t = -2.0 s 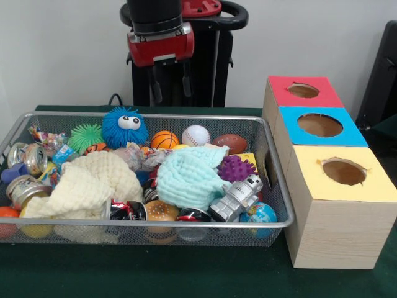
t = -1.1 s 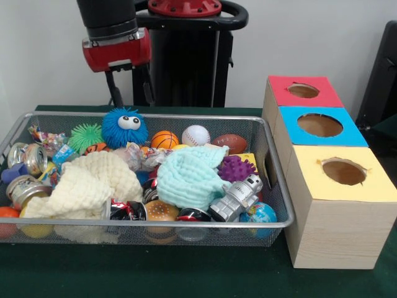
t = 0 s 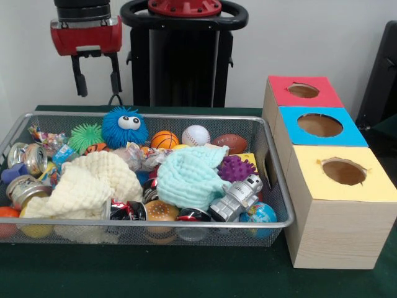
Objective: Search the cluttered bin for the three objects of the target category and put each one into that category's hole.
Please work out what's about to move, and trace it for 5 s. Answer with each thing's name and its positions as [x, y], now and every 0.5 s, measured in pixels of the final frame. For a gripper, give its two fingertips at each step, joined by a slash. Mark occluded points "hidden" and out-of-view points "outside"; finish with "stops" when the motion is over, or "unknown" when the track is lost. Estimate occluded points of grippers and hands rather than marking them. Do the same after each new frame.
gripper: [110, 93]/[85, 95] [108, 94]/[83, 96] [113, 97]/[88, 99] [108, 98]/[83, 100] [101, 105]/[77, 106] [91, 116]/[67, 116] [90, 128]/[66, 128] [88, 141]/[64, 142] [89, 151]/[66, 152] [86, 161]/[63, 161] [78, 164]/[55, 164]

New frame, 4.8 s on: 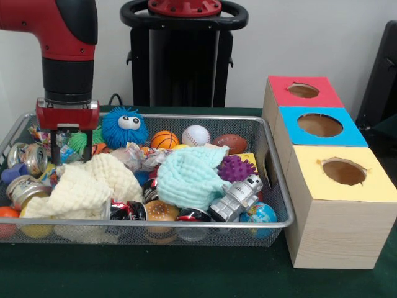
gripper: [82, 164]/[59, 164] [70, 163]/[47, 163] [64, 164]/[42, 164] [67, 165]/[45, 165] [68, 164]/[45, 165] [68, 164]/[46, 164] [74, 160]/[52, 161] [78, 157]/[57, 158] [70, 157]/[65, 157] [67, 157]/[67, 157] [67, 152]/[67, 152]

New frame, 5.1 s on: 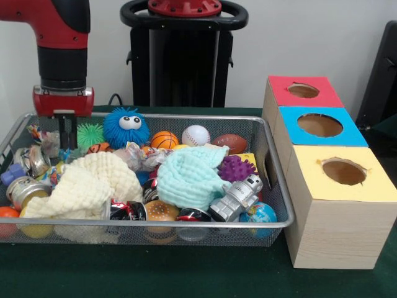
crushed clear plastic bottle with blue label: [63, 147] [69, 136] [82, 136] [88, 129] [95, 117] [107, 104] [125, 101] [143, 100] [148, 98] [157, 93] [174, 87]
gripper: [68, 149]/[68, 149] [74, 131]/[74, 131] [81, 121]/[81, 121] [87, 115]/[87, 115] [92, 102]/[92, 102] [103, 87]/[103, 87] [121, 84]/[121, 84] [141, 84]/[141, 84] [146, 82]/[146, 82] [154, 75]/[154, 75] [175, 69]/[175, 69]

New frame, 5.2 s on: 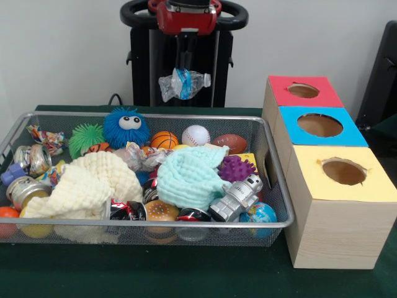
crushed clear plastic bottle with blue label: [183, 85] [202, 105] [213, 129] [215, 135] stops
gripper: [182, 68]/[182, 68] [200, 66]/[200, 66] [211, 64]/[211, 64] [215, 63]/[215, 63] [212, 63]/[212, 63] [212, 63]/[200, 64] [214, 64]/[195, 64] [221, 75]/[203, 76] [229, 85]/[212, 87] [229, 88]/[213, 90] [231, 96]/[214, 98]

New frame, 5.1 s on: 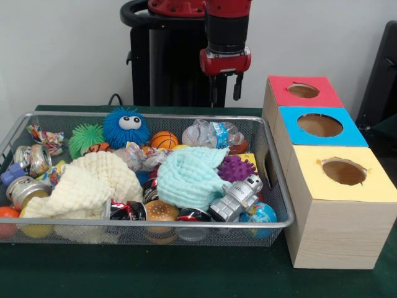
crushed clear plastic bottle with blue label: [215, 135] [215, 135] [215, 135] [215, 135] [215, 135] [216, 136] [218, 138] [224, 138] [222, 136] stops
gripper: [231, 98]/[215, 100] [233, 106]/[216, 108] [236, 116]/[218, 118] [238, 121]/[221, 123] [234, 125]/[217, 127] [225, 128]/[207, 130] [226, 126]/[207, 128] [234, 122]/[214, 123] [233, 119]/[212, 120] [236, 120]/[216, 121] [237, 127]/[218, 128]

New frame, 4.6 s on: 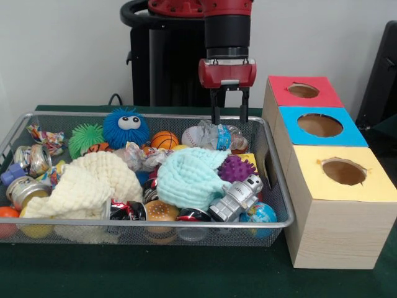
crushed clear plastic bottle with blue label: [220, 137] [219, 137] [214, 136] [208, 135] [205, 135] [200, 133] [200, 133] [206, 135] stops
gripper: [238, 122]/[218, 123] [236, 129]/[217, 130] [233, 132]/[213, 132] [222, 132]/[202, 132] [218, 132]/[203, 131] [209, 128]/[209, 128] [205, 126]/[205, 126] [204, 122]/[204, 122] [212, 111]/[212, 111] [217, 106]/[215, 106] [218, 108]/[197, 105]

